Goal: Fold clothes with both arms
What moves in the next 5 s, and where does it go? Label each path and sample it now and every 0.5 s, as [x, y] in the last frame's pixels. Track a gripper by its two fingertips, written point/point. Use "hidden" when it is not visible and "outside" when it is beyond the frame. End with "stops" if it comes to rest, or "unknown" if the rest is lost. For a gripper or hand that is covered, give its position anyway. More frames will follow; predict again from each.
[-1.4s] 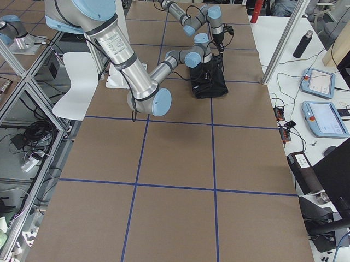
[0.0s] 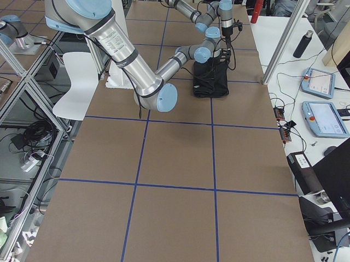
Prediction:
robot's left gripper: [228, 49]/[228, 54] [223, 44]/[222, 49] [221, 43]/[220, 48] stops
robot's right gripper: [215, 71]/[213, 80] [198, 71]/[198, 78] [194, 74]/[195, 80] [195, 77]/[196, 80] [196, 78]/[196, 79] [201, 76]/[201, 76] [213, 75]/[213, 75] [226, 75]/[226, 75] [227, 74]/[227, 74] [211, 71]/[211, 74] [205, 70]/[205, 76]

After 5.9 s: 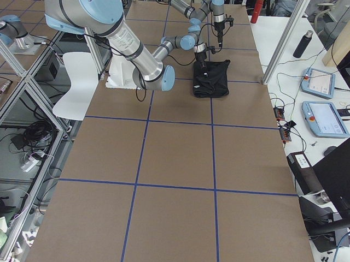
robot's left gripper: [221, 43]/[220, 48] [221, 43]/[220, 48] [221, 43]/[220, 48] [221, 43]/[220, 48] [221, 42]/[220, 47] [219, 29]/[217, 34] [215, 8]/[211, 14] outside/[200, 1] outside outside outside
robot's right gripper: [206, 75]/[206, 78] [214, 76]/[214, 76] [228, 82]/[228, 82] [232, 82]/[235, 85] [233, 71]/[238, 77] [233, 74]/[238, 82] [226, 93]/[232, 103] [213, 119]/[219, 132] [195, 151]/[199, 168] [179, 167]/[181, 186] [171, 172]/[171, 191]

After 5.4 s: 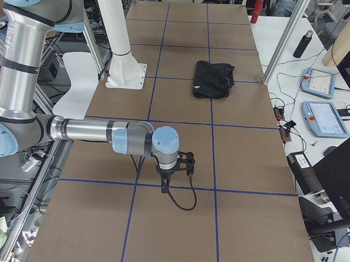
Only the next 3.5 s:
robot's right gripper: [167, 170]/[166, 190] [167, 164]/[165, 183] stops

